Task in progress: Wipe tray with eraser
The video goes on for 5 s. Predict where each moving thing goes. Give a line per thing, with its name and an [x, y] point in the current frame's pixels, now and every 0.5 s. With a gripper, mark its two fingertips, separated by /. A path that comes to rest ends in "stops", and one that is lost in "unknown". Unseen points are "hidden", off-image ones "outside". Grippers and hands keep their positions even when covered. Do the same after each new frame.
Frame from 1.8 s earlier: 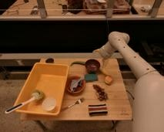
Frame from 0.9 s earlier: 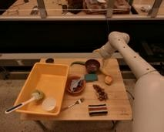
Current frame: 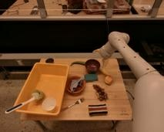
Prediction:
robot's right gripper: [102, 67]/[93, 54] [102, 67]/[93, 54] [102, 66]/[93, 53] [102, 69]/[93, 56] [107, 86]/[96, 71] [111, 100]/[100, 85] [111, 101]/[100, 85] [108, 111]/[96, 95] [102, 117]/[90, 102] [98, 115]/[91, 107] [96, 110]/[95, 109]

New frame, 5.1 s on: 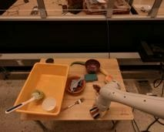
striped eraser: [99, 110] [98, 108] [87, 99] [70, 86] [54, 74] [52, 71] [57, 77] [58, 82] [57, 83] [51, 85] [50, 84]
robot's right gripper: [96, 110]/[95, 109] [95, 107]/[94, 106] [89, 99]/[88, 98] [67, 86]/[66, 85] [50, 73]/[49, 72] [48, 71]/[47, 70] [55, 77]/[55, 77] [56, 82]/[55, 82] [56, 83]/[55, 82] [48, 87]/[47, 87] [44, 85]/[43, 84]

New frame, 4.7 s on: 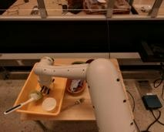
striped eraser: [47, 86] [51, 83] [54, 82] [54, 84] [45, 85] [48, 81] [59, 81] [60, 84] [48, 86] [39, 85] [46, 82]
yellow plastic tray: [44, 89] [44, 89] [44, 89] [43, 89] [43, 89] [43, 89] [43, 89] [44, 91] [43, 91] [40, 91] [40, 91]
white-handled dish brush: [26, 101] [26, 101] [26, 101] [26, 101] [25, 102] [25, 102] [25, 102] [24, 101] [23, 102] [21, 102] [21, 102]
translucent plastic cup: [49, 104] [49, 104] [49, 104] [49, 104] [49, 104] [49, 104] [49, 105] [48, 107] [46, 107] [44, 108] [44, 108]
robot's right gripper: [45, 88]/[44, 88] [45, 83]/[44, 83] [53, 82]/[52, 82] [52, 86]/[51, 86] [41, 87]/[40, 87] [45, 82]/[44, 82] [58, 81]/[57, 81] [58, 86]/[57, 85] [44, 89]/[43, 89] [35, 86]/[34, 86] [44, 84]/[43, 84]

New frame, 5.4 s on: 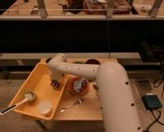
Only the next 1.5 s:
striped eraser: [57, 81] [54, 85] [50, 86] [47, 84]
robot's right gripper: [54, 82]/[53, 81] [54, 85]/[53, 84] [45, 90]/[44, 90] [44, 86]/[42, 85]

